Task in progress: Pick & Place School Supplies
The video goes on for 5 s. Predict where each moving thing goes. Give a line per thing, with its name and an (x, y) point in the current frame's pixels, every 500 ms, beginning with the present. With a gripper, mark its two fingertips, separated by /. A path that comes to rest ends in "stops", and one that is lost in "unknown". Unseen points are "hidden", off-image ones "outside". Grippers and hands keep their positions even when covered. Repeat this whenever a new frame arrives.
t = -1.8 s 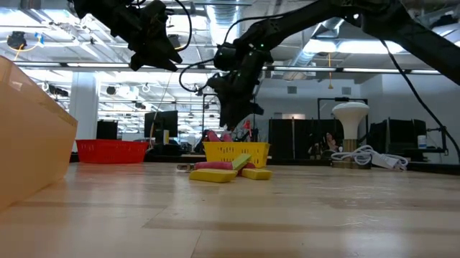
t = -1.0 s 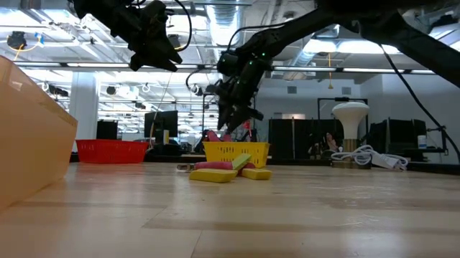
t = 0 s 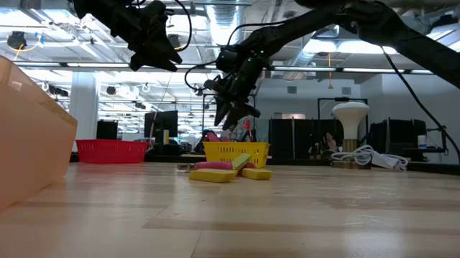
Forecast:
yellow plastic basket: (236, 154) (236, 154) (236, 154) (236, 154) (238, 154) (243, 154) (247, 155) stops
robot's left gripper: (177, 70)/(181, 63) (177, 70)/(181, 63) (177, 70)/(181, 63) (177, 70)/(181, 63) (175, 75)/(179, 68) (174, 79)/(178, 72) (175, 77)/(179, 70) (185, 61)/(185, 52) (187, 95)/(183, 87) (184, 136)/(173, 133) (193, 151)/(182, 151)
robot's right gripper: (216, 126)/(223, 129) (222, 135)/(229, 138) (222, 135)/(232, 139) (224, 136)/(232, 140) (245, 143)/(251, 145) (266, 148)/(271, 150) (237, 127)/(243, 131) (214, 85)/(218, 95) outside outside outside

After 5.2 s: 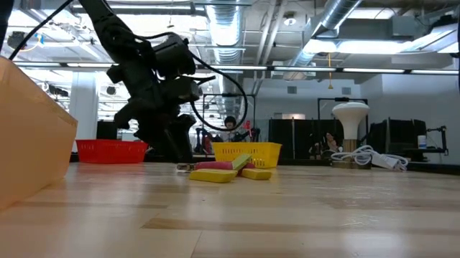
pink-handled hole punch: (216, 167) (220, 164) (225, 160) (228, 150) (227, 129) (228, 114) (235, 123) (242, 133) (247, 138) hidden hidden
yellow eraser: (240, 163) (250, 166) (259, 169) (266, 171) stops
robot's left gripper: (192, 160)/(180, 161) (195, 169)/(183, 171) (192, 172)/(190, 172) (212, 125)/(211, 125) (204, 110)/(204, 110) (206, 124)/(205, 124) (221, 130)/(221, 131) (223, 137)/(222, 138) (228, 133)/(226, 136) (230, 112)/(231, 113) (218, 43)/(220, 31)

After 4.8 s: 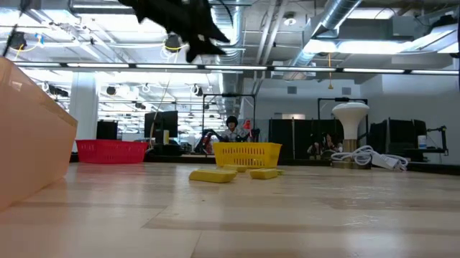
robot's left gripper: (228, 52)/(230, 41) (217, 49)/(219, 38) (220, 61)/(224, 46) (232, 50)/(237, 34) (237, 105)/(237, 104) (245, 135)/(245, 135) (237, 153)/(237, 153) (236, 156)/(236, 156) (232, 163)/(232, 162) (214, 178)/(214, 178) (225, 169)/(226, 169)

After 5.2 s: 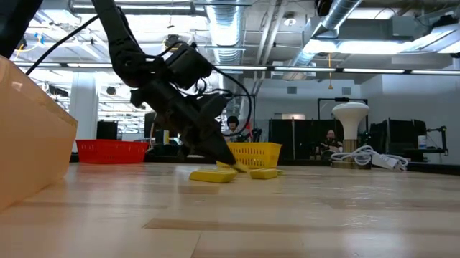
robot's left gripper: (234, 163)/(234, 163) (238, 158)/(238, 158) (229, 165)/(229, 165) (216, 176)/(216, 176) (217, 177)/(217, 177) (215, 116)/(215, 116) (196, 51)/(196, 47) (203, 48)/(202, 37) (203, 47)/(203, 37) (212, 73)/(214, 64) (227, 86)/(230, 79)

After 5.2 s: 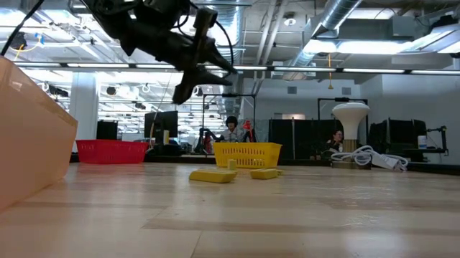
robot's left gripper: (233, 82)/(236, 73) (235, 77)/(239, 68) (239, 70)/(241, 64) (237, 72)/(238, 68) (236, 72)/(237, 70) (236, 71)/(237, 69) (236, 71)/(237, 69) (222, 99)/(222, 99) (193, 125)/(193, 125) (226, 138)/(226, 138) (219, 135)/(219, 135)

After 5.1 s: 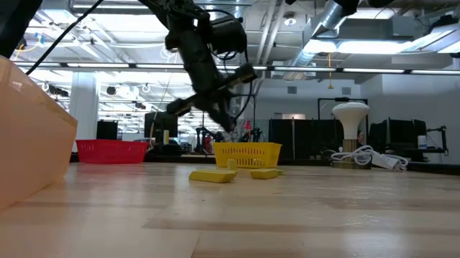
yellow eraser: (232, 166) (232, 166) (232, 166) (232, 166) (232, 166) (232, 166) (232, 166) (232, 166) (235, 151) (242, 116) (247, 95)
robot's left gripper: (229, 131)/(229, 131) (245, 124)/(246, 124) (244, 124)/(248, 121) (213, 140)/(237, 127) (211, 144)/(232, 135) (214, 159)/(235, 150) (219, 165)/(240, 156) (223, 168)/(241, 160) (229, 175)/(240, 170) (238, 160)/(240, 159) (232, 84)/(234, 82)

